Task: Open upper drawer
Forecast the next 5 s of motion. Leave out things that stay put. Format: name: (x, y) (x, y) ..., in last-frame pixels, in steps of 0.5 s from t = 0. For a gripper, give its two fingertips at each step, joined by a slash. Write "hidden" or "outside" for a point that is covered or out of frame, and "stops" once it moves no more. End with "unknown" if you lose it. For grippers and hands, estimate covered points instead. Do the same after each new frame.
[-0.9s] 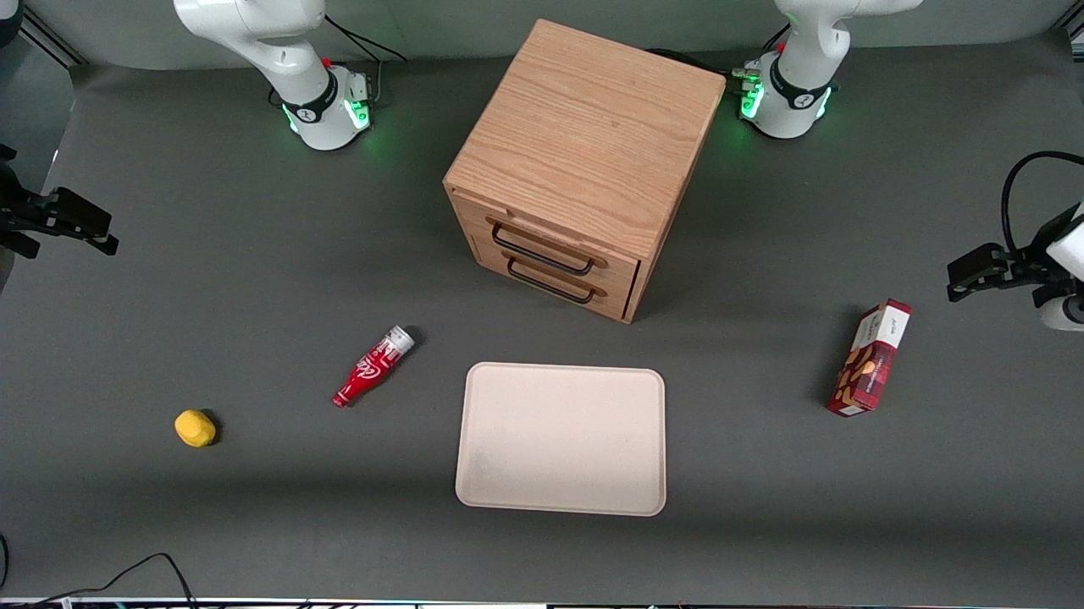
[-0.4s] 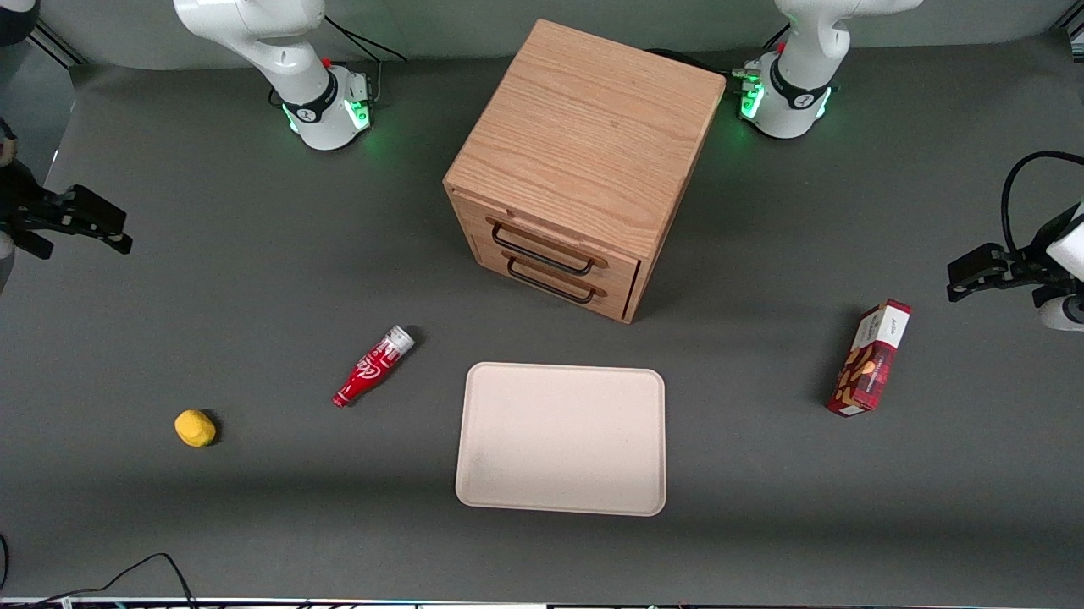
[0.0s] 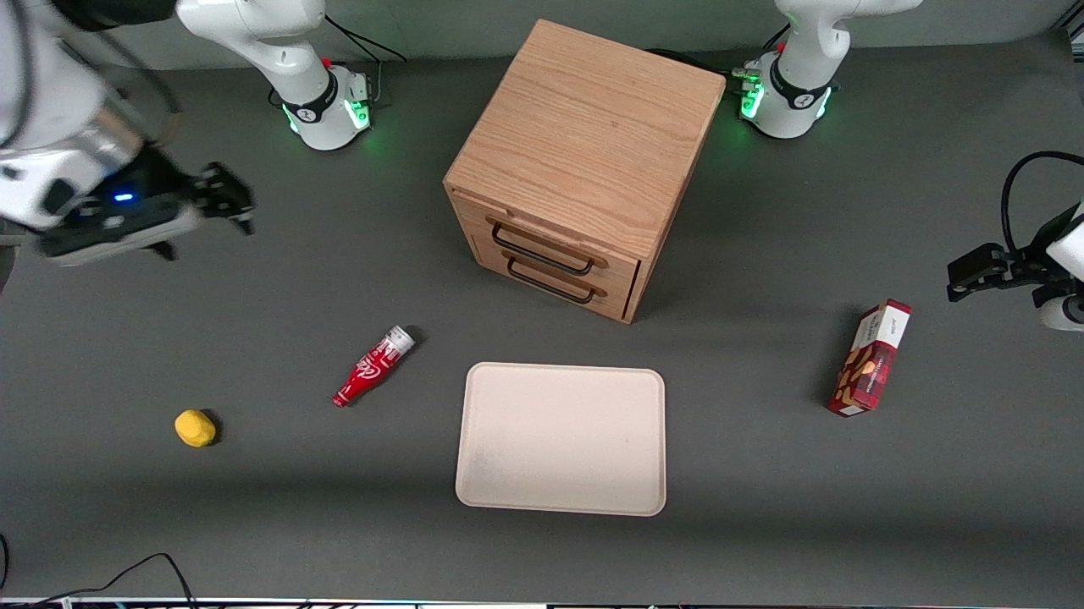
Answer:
wooden upper drawer with black handle: (576, 181) (576, 181) (576, 181) (576, 181) (574, 184) (564, 203) (543, 243) (523, 283) (512, 306) stops
gripper: (179, 254)/(249, 230) (380, 244)/(429, 201) (475, 274)/(506, 224) (512, 287)/(536, 236) (527, 299)/(549, 249) (519, 328)/(541, 279) (483, 379)/(508, 328) (451, 430)/(480, 378) (439, 447)/(470, 394) (430, 407)/(473, 361) (222, 295)/(293, 267)

